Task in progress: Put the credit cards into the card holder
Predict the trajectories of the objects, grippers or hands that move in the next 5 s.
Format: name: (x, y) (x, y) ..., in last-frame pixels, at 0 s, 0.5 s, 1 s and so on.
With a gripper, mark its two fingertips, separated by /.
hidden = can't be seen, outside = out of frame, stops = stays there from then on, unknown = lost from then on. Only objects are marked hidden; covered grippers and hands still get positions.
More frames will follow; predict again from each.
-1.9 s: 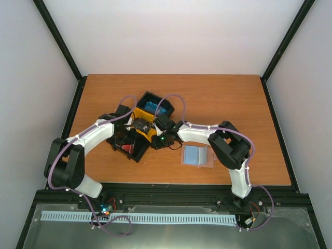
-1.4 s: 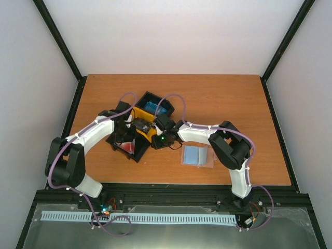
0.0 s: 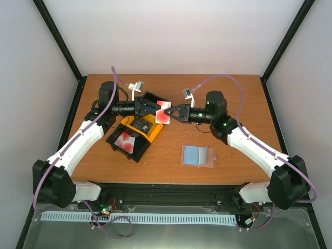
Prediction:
red and white credit card: (163, 112) (180, 121) (206, 151) (202, 153) (201, 153) (199, 153) (197, 153) (194, 152) (195, 154) (192, 153) (189, 153)
robot's left gripper: (160, 108)/(160, 108) (156, 115)/(161, 111) (177, 135)/(183, 135) (180, 146)/(184, 147) (179, 147)/(182, 148) stops
robot's right gripper: (165, 112)/(166, 112) (183, 120)/(183, 120) (207, 150)/(207, 150) (203, 152)/(203, 152) (202, 152)/(202, 152) (201, 153)/(201, 153) (199, 152)/(199, 152) (195, 151)/(195, 151) (196, 154)/(197, 154) (193, 153)/(193, 153) (189, 152)/(191, 153)

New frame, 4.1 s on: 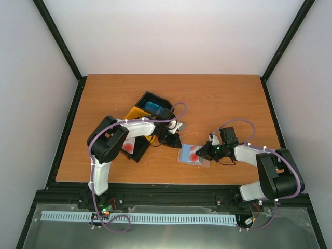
red and white credit card: (195, 154) (191, 153) (188, 153) (191, 154) (192, 155) (190, 155) (188, 154) stops
robot's left gripper: (179, 147)/(181, 148) (179, 147)/(181, 147) (179, 147)/(181, 147) (179, 147)/(181, 147) (178, 150)/(180, 151) (179, 153)/(181, 153) (178, 152)/(179, 153) (176, 151)/(178, 152) (175, 149)/(180, 151) (179, 152)/(183, 153) (179, 154)/(183, 154)
robot's right gripper: (196, 154)/(197, 154) (192, 153)/(193, 153) (189, 152)/(191, 153) (190, 150)/(195, 154) (189, 153)/(198, 158) (185, 154)/(194, 159) (182, 154)/(191, 158) (179, 154)/(189, 158) (187, 154)/(198, 158) (194, 160)/(204, 163) (196, 160)/(203, 163)

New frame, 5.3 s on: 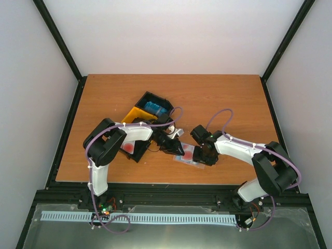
red and white credit card: (188, 153) (190, 153) (189, 150) (188, 150) (187, 148) (188, 148) (195, 151) stops
robot's left gripper: (181, 155)/(184, 155) (184, 155)/(187, 155) (186, 154)/(189, 154) (185, 154)/(186, 154) (183, 151)/(185, 151) (185, 152)/(190, 151) (193, 149)/(197, 149) (191, 148)/(198, 149) (161, 118)/(174, 118) (134, 126)/(147, 124) (122, 143)/(136, 139)
robot's right gripper: (196, 160)/(203, 163) (196, 160)/(203, 162) (194, 158)/(201, 160) (197, 158)/(204, 160) (199, 158)/(207, 160) (199, 158)/(207, 160) (206, 153)/(214, 156) (209, 144)/(218, 148) (195, 133)/(205, 136) (176, 131)/(185, 131) (167, 133)/(175, 132)

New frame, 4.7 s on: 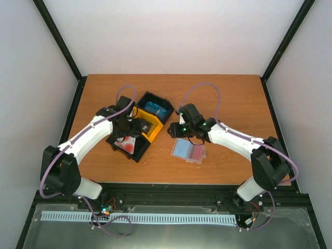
red and white credit card: (126, 143) (128, 144) (130, 145) (133, 145) (136, 145) (137, 145) (138, 146) (140, 146) (140, 146) (138, 147) (137, 147)
robot's left gripper: (127, 133)/(140, 130) (122, 143)/(137, 140) (124, 141)/(138, 141) (128, 142)/(140, 141) (129, 141)/(141, 139) (131, 142)/(141, 139) (134, 142)/(143, 139) (137, 142)/(145, 139) (140, 143)/(146, 140) (143, 147)/(149, 143) (141, 147)/(146, 145)
robot's right gripper: (168, 131)/(177, 131) (167, 133)/(176, 132) (169, 134)/(177, 133) (167, 135)/(176, 134) (162, 139)/(170, 138) (154, 144)/(160, 142) (152, 149)/(158, 147) stops

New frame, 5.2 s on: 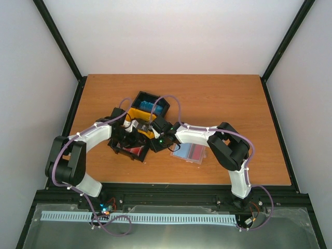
red and white credit card: (137, 147) (138, 147) (137, 141) (138, 131) (145, 123) (152, 115) (166, 113) (188, 124) (196, 141) (193, 148) (192, 149)
robot's left gripper: (141, 145)/(144, 144) (139, 146)/(141, 145) (135, 138)/(135, 138) (141, 118)/(142, 118) (153, 108)/(153, 108) (153, 109)/(153, 108) (146, 112)/(153, 108) (148, 116)/(159, 113) (166, 134)/(175, 135) (169, 142)/(177, 144) (170, 144)/(175, 146)
robot's right gripper: (151, 149)/(157, 146) (151, 148)/(157, 146) (153, 140)/(160, 138) (160, 113)/(170, 112) (160, 113)/(166, 114) (158, 112)/(158, 112) (163, 111)/(163, 111) (193, 124)/(193, 124) (195, 141)/(196, 141) (194, 149)/(195, 149) (193, 149)/(193, 149)

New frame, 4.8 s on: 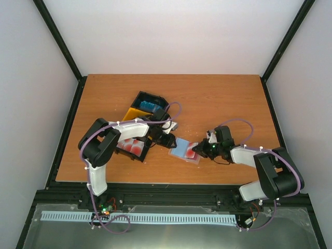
red and white credit card: (191, 150) (192, 147) (191, 149) (188, 148) (186, 148) (186, 148) (187, 149) (184, 149) (180, 147) stops
robot's right gripper: (193, 149)/(193, 149) (194, 146)/(194, 146) (192, 148)/(192, 148) (190, 148)/(190, 148) (186, 148)/(187, 148) (187, 147)/(188, 147) (188, 149)/(188, 149) (185, 149)/(185, 149) (180, 147)/(181, 147) (182, 146)/(185, 148) (180, 146)/(183, 148)

